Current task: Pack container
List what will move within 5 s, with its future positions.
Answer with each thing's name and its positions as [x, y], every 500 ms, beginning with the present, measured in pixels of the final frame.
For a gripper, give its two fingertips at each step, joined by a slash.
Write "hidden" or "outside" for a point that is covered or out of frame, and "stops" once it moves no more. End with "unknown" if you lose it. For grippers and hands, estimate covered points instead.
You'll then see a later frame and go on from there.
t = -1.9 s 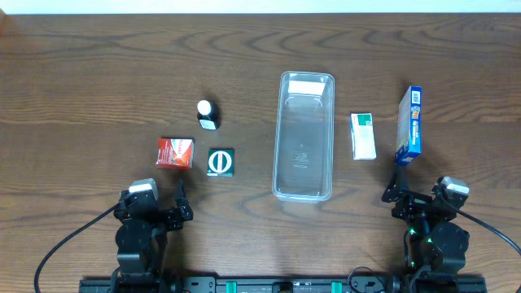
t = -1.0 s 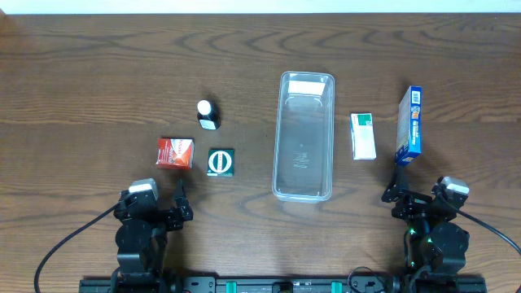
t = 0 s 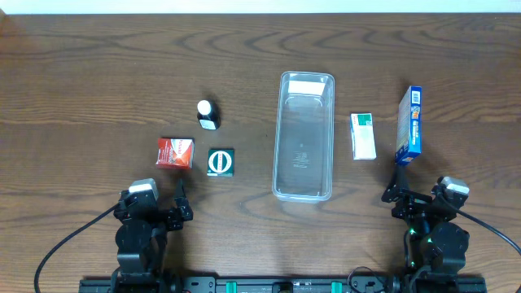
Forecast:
blue and white carton: [409, 125] [409, 125] [409, 125] [409, 125] [409, 125] [409, 125] [409, 120] [390, 97] [311, 98] [295, 116] [291, 116]
robot's right gripper: [398, 167]/[438, 178] [389, 165]/[429, 172] [402, 126]/[448, 135] [415, 102]/[455, 118] [409, 111]/[432, 120] [406, 117]/[423, 123] [411, 123]/[413, 124] [394, 88]/[394, 88] [306, 102]/[306, 103] [296, 107]/[299, 108] [291, 111]/[291, 111]

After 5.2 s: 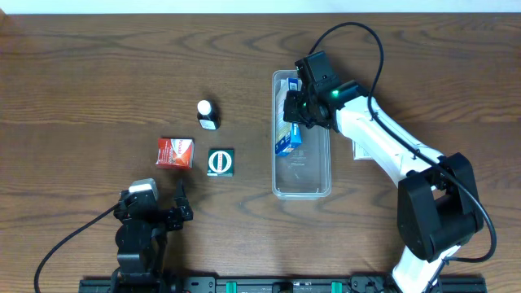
blue and white carton: [289, 116] [292, 118] [302, 121] stops
small white and green box: [363, 136] [363, 136] [363, 136] [363, 136] [363, 136] [363, 136] [363, 136] [363, 136] [363, 136] [367, 138] [376, 142]
robot's right gripper: [290, 112]/[291, 113] [297, 115]/[305, 117] [308, 110]/[322, 113] [306, 109]/[309, 109] [303, 140]/[307, 140] [299, 152]/[302, 152] [298, 147]/[299, 147] [322, 116]/[345, 118] [362, 120]/[400, 127] [353, 139]/[379, 141] [368, 144]/[382, 146]

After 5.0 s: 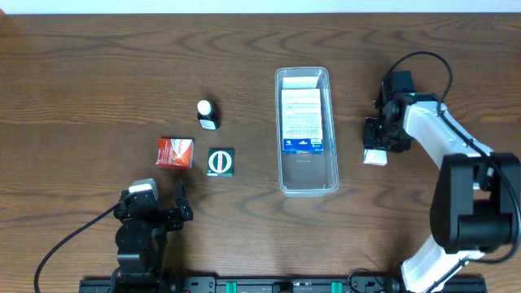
small white and green box: [376, 142] [357, 90] [307, 103] [296, 108] [294, 110] stops
robot's left gripper: [138, 188]/[179, 182] [138, 188]/[179, 182] [138, 188]/[179, 182] [138, 188]/[179, 182] [138, 188]/[179, 182] [137, 185]/[178, 179] [134, 161]/[177, 155] [161, 93]/[200, 87] [183, 106]/[220, 105] [185, 110]/[214, 110] [191, 107]/[214, 108]
robot's right gripper: [368, 144]/[382, 146] [344, 94]/[361, 95] [292, 106]/[307, 108] [281, 106]/[303, 105] [357, 81]/[392, 88] [412, 95]/[451, 116] stops

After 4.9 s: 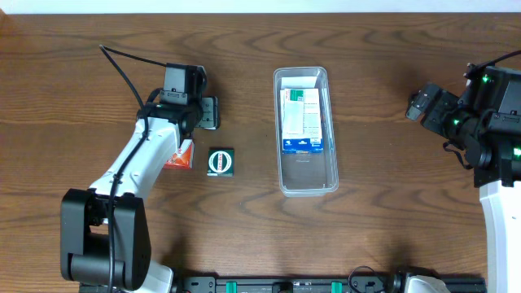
robot's left gripper: [189, 107]/[213, 108] [198, 108]/[217, 110] [199, 106]/[214, 107] [199, 105]/[210, 106] [206, 106]/[217, 107] [257, 138]/[268, 142] [275, 150]/[286, 152] [292, 151]/[302, 153] [307, 150]/[317, 152] [310, 144]/[327, 149] [306, 139]/[332, 149]

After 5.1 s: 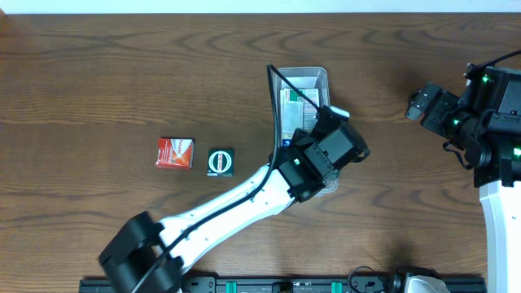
red and white box: [175, 153] [175, 153] [175, 153] [175, 153] [175, 153] hidden hidden hidden hidden [307, 175] [306, 175]
robot's left gripper: [307, 136]/[335, 147] [235, 144]/[272, 155] [136, 144]/[177, 134] [146, 150]/[183, 145] [158, 155]/[194, 154] [161, 161]/[190, 160] [177, 137]/[211, 136] [276, 157]/[310, 164] [283, 158]/[318, 162] [279, 145]/[322, 155] [290, 143]/[305, 149]

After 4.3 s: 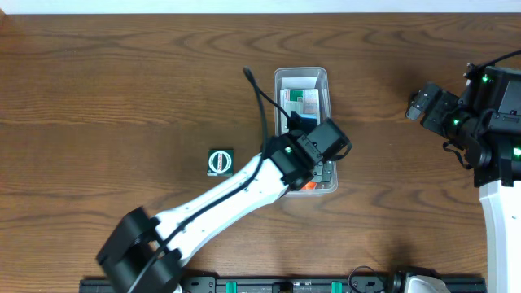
robot's left gripper: [278, 156]/[319, 162] [273, 133]/[307, 142] [298, 158]/[304, 160] [300, 156]/[303, 158] [295, 158]/[298, 160] [301, 150]/[304, 152] [294, 155]/[297, 157] [290, 160]/[296, 163] [279, 155]/[288, 158] [193, 141]/[240, 145] [192, 147]/[231, 149]

